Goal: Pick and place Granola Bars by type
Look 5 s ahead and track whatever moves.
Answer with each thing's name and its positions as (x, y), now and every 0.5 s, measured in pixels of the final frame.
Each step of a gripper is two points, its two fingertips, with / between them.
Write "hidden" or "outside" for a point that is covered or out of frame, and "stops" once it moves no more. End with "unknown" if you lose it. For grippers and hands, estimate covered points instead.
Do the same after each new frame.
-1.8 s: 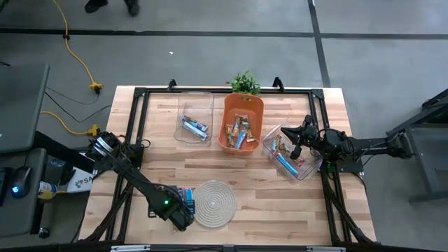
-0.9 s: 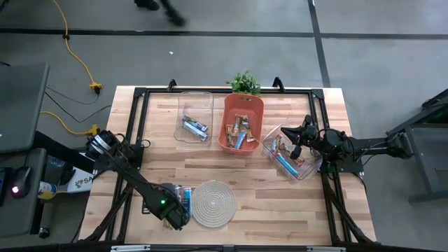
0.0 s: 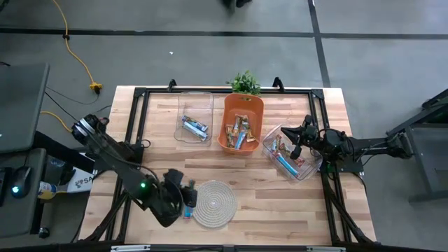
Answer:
brown granola bar: (189, 197) (219, 167) (235, 132) (240, 117) stops
robot's left gripper: (193, 191)/(196, 192) (224, 170)/(227, 172) (238, 117)/(240, 120) (243, 106)/(245, 107) (241, 121)/(244, 122) (240, 122)/(243, 123) (240, 124)/(244, 125) (239, 125)/(247, 127) (245, 111)/(252, 115) (225, 95)/(234, 102) (199, 127)/(209, 134)

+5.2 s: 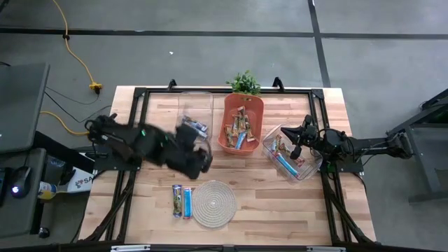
robot's left gripper: (195, 145)/(206, 151) (168, 183)/(180, 183) (170, 194)/(182, 192) (170, 196)/(181, 194) (172, 198)/(182, 197) (175, 198)/(181, 198) (172, 196)/(178, 195) stops

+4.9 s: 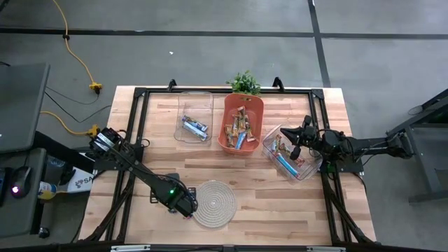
dark blue granola bar: (174, 200) (184, 194) (194, 188) (204, 183) (212, 154) (205, 114) (199, 103) (196, 105) (196, 113) (202, 117) (205, 117)
robot's left gripper: (173, 197)/(177, 197) (173, 196)/(175, 196) (185, 188)/(187, 189) (206, 179)/(208, 180) (212, 150)/(214, 152) (201, 107)/(203, 107) (193, 91)/(195, 91) (196, 107)/(198, 108) (195, 114)/(197, 115) (195, 116)/(199, 117) (194, 114)/(203, 117)

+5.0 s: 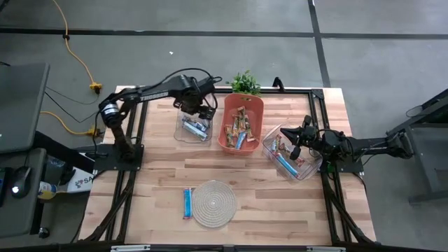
robot's left gripper: (194, 114)/(203, 117) (187, 114)/(195, 119) (164, 126)/(172, 131) (159, 159)/(167, 163) (171, 185)/(172, 195) (179, 195)/(172, 203) (184, 200)/(176, 202) (190, 201)/(182, 203) (192, 199)/(184, 201) (191, 202)/(183, 203) (191, 204)/(183, 204)

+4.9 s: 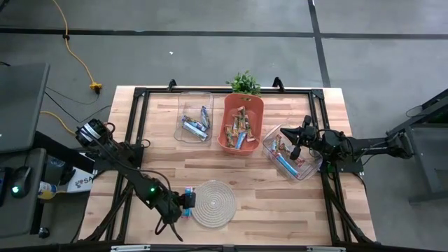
light blue granola bar: (188, 203) (188, 203) (188, 203) (188, 203) (196, 201) (220, 218) (238, 185) (257, 152) (271, 132) (274, 134) (274, 137)
robot's left gripper: (191, 204)/(183, 204) (193, 204)/(185, 204) (195, 202)/(187, 203) (193, 201)/(189, 202) (200, 201)/(198, 202) (223, 219)/(221, 222) (255, 183)/(254, 187) (271, 146)/(272, 149) (276, 128)/(278, 130) (272, 126)/(274, 127) (273, 135)/(276, 136)

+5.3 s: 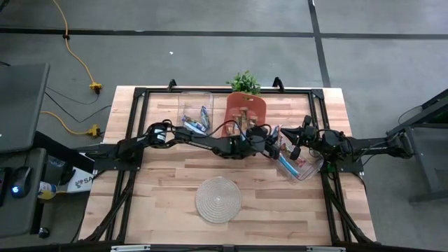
light blue granola bar: (274, 137) (276, 137) (277, 145) (280, 153) stops
robot's left gripper: (275, 135)/(278, 137) (278, 136)/(280, 138) (278, 135)/(284, 140) (279, 128)/(286, 136) (277, 119)/(283, 129) (253, 111)/(255, 125) (210, 105)/(210, 119) (174, 122)/(171, 134) (170, 129)/(167, 140) (172, 138)/(168, 148) (174, 141)/(171, 151)

